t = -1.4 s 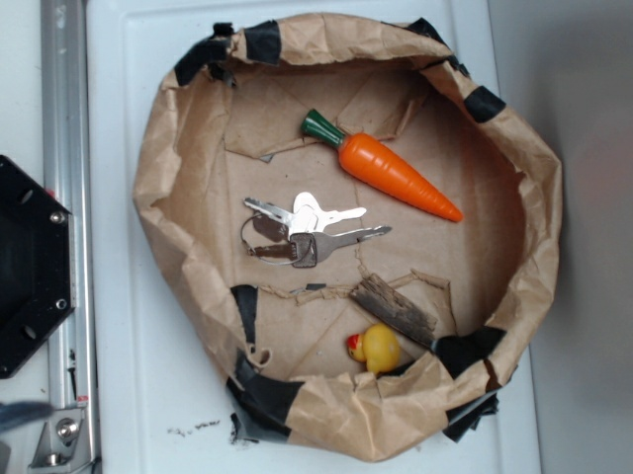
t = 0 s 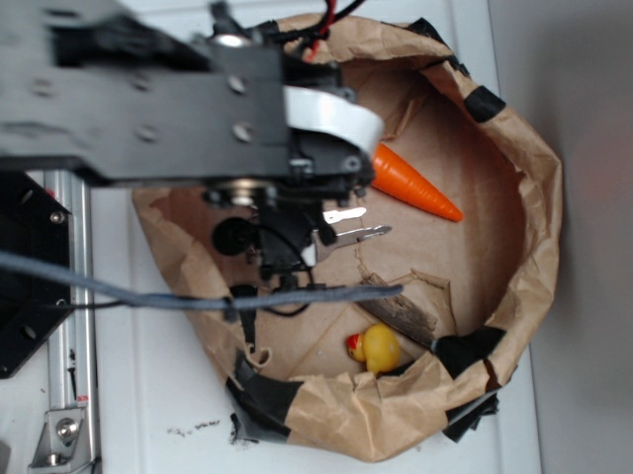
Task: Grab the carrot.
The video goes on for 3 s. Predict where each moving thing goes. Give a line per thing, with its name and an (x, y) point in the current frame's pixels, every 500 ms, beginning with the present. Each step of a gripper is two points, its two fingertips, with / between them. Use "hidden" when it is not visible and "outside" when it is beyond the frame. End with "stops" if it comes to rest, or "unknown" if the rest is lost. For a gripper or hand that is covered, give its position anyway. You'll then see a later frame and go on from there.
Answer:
orange toy carrot: (381, 168) (381, 168) (381, 168) (406, 174) hidden (394, 150) hidden
robot's right gripper: (288, 145)/(284, 253) (305, 146)/(316, 254) (340, 158)/(334, 253) (439, 151)/(422, 234) (444, 164)/(430, 228) (399, 151)/(377, 221) (359, 187)/(354, 267)

